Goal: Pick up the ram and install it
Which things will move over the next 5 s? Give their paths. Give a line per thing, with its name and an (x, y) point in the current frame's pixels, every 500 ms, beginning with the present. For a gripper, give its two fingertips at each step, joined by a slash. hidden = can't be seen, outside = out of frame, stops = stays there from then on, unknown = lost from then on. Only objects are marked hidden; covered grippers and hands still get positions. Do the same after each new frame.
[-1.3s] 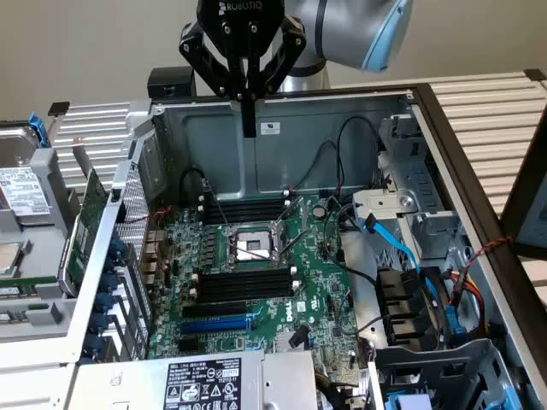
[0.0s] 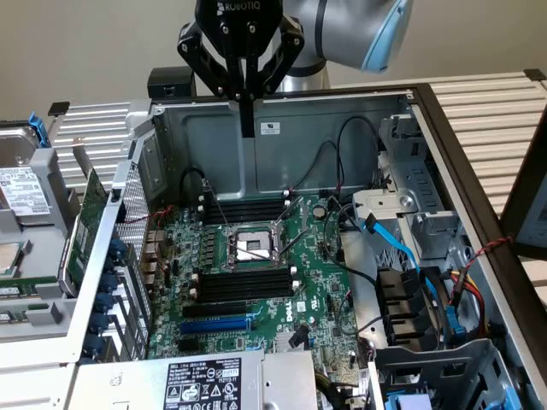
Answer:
black Robotiq gripper: (244, 138)/(251, 138) (234, 138)/(241, 138) (223, 139)/(230, 139) (213, 140)/(220, 140) (201, 142)/(208, 141) (185, 143)/(192, 143) (165, 146)/(172, 145) (145, 148)/(152, 147) (125, 151)/(133, 151) (105, 155)/(112, 154) (84, 159)/(92, 158)

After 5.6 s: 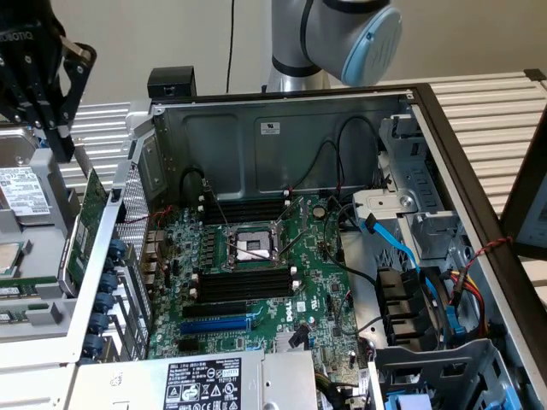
black Robotiq gripper: (61, 162)/(68, 161) (41, 166)/(49, 165) (21, 170)/(29, 168) (9, 173)/(17, 171) outside outside outside outside outside outside outside

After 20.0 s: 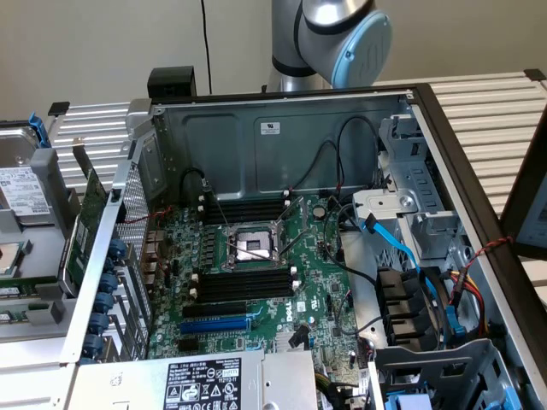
black Robotiq gripper: (2, 255)/(0, 272) (6, 262)/(0, 280) (11, 269)/(1, 288) (15, 276)/(3, 296) (17, 282)/(7, 301) (20, 287)/(10, 307) (23, 293)/(13, 312) (22, 302)/(15, 315) (20, 311)/(17, 319) (18, 310)/(16, 315) (15, 302)/(13, 306)

